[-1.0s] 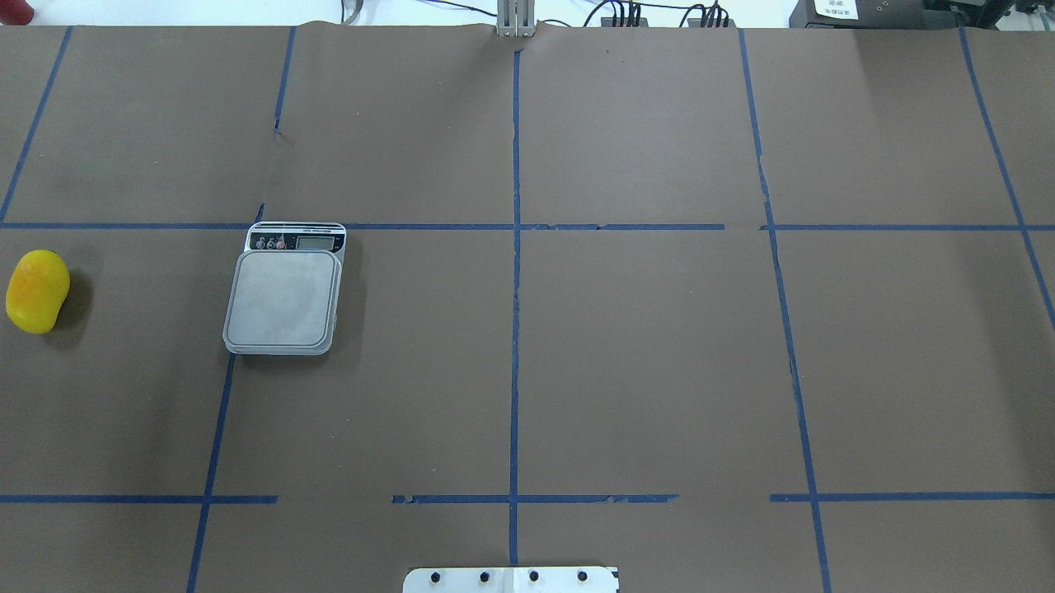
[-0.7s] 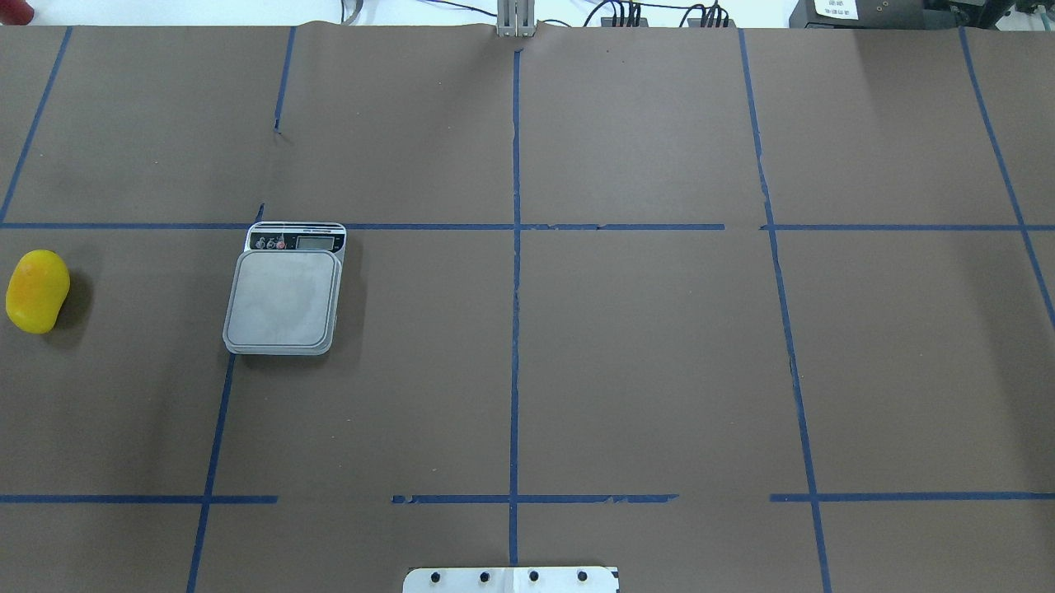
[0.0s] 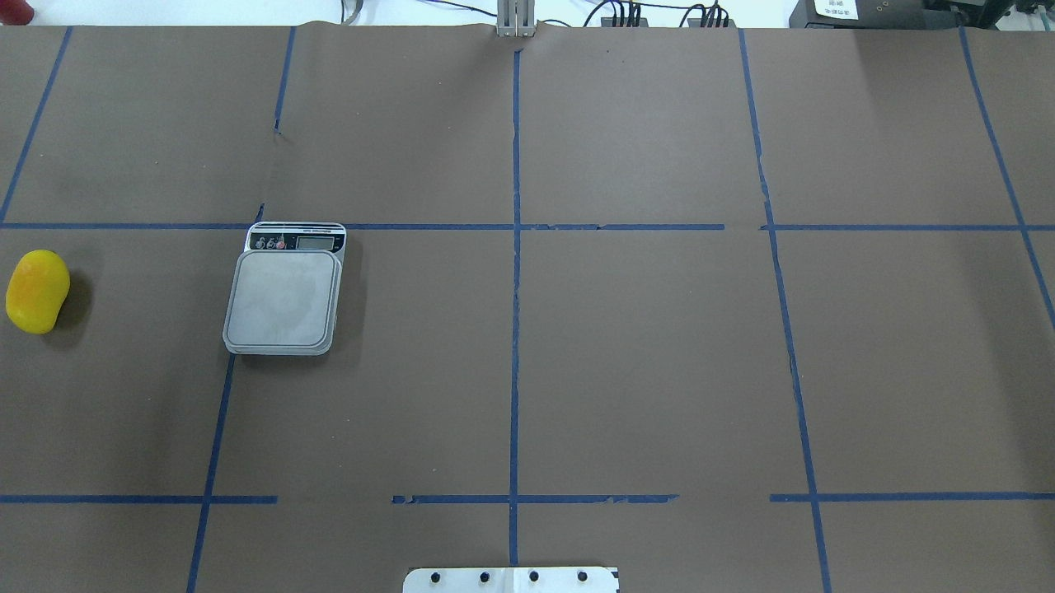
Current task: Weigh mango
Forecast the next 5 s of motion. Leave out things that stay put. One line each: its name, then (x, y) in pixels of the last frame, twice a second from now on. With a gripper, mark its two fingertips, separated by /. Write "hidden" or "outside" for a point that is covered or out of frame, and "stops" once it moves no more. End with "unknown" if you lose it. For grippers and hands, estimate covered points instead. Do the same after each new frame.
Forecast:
yellow mango: (38, 292) (38, 292) (38, 292) (38, 292) (38, 292) (38, 292) (57, 290) (130, 264) (189, 275) (247, 289) (270, 292)
black robot gripper: outside outside outside (34, 260)/(0, 252) (58, 277)/(1, 265) (76, 295)/(8, 283) (90, 293)/(28, 279) (161, 263)/(99, 252) (220, 275)/(159, 264) (277, 292)/(218, 279) (303, 297)/(238, 287)

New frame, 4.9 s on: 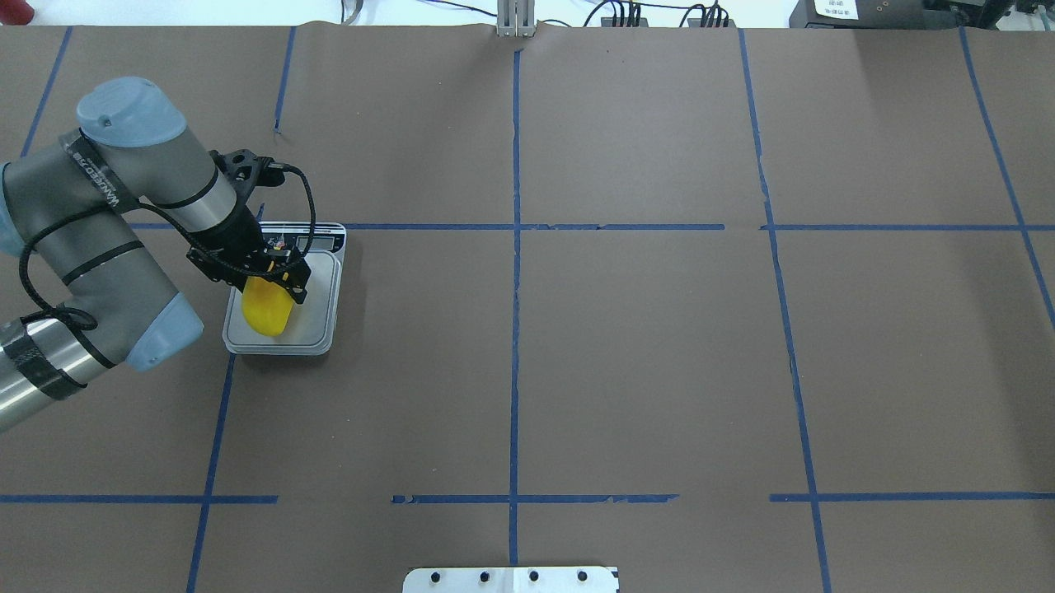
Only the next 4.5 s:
black robot gripper: (302, 298)/(239, 287) (300, 289)/(231, 283) (265, 250)/(200, 249) outside outside outside outside outside outside outside

